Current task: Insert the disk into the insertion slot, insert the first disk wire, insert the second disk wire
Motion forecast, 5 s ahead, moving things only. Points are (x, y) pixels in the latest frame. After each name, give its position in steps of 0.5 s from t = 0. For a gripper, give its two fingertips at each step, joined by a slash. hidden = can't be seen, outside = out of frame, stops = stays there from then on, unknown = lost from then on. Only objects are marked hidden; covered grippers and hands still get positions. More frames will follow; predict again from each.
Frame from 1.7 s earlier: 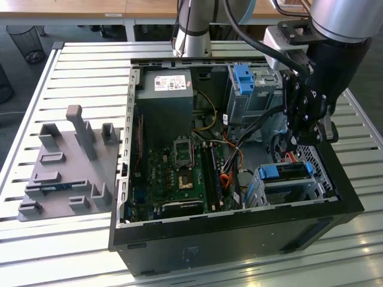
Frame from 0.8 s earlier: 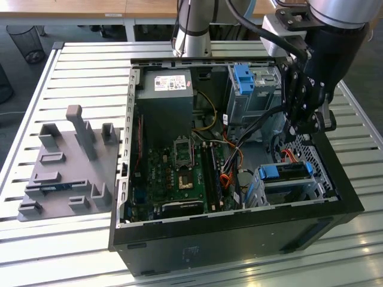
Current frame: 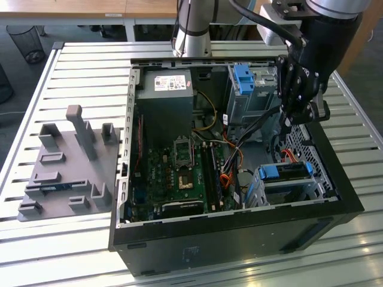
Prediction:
black robot gripper: (282, 135)/(281, 127) (281, 136)/(280, 128) (281, 137)/(280, 128) (281, 138)/(279, 129) (281, 139)/(279, 130) stops

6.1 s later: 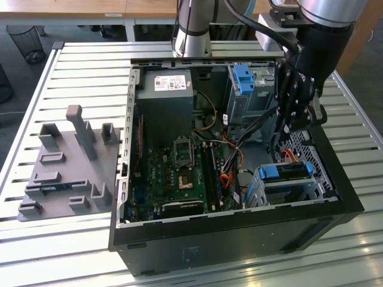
black robot gripper: (281, 141)/(279, 132) (281, 140)/(280, 131) (281, 140)/(280, 131) (282, 141)/(281, 133) (282, 143)/(281, 134) (282, 144)/(280, 136) (281, 144)/(280, 137) (280, 143)/(279, 137) (279, 141)/(278, 137) (278, 143)/(277, 140) (278, 146)/(277, 143)

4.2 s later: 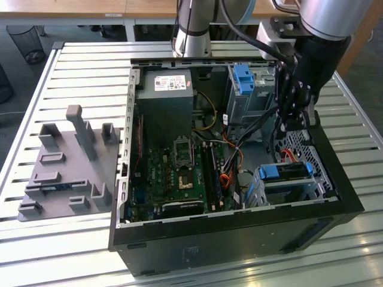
black robot gripper: (278, 141)/(278, 138) (278, 144)/(277, 141) (278, 147)/(277, 144) (278, 149)/(278, 146) (281, 156)/(280, 153) (282, 159)/(281, 156) (283, 162)/(282, 159) (284, 164)/(283, 161) stops

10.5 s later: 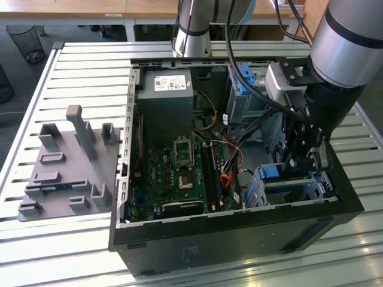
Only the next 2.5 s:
black robot gripper: (286, 172)/(285, 167) (287, 171)/(286, 165) (287, 169)/(286, 164) (287, 167)/(286, 161) stops

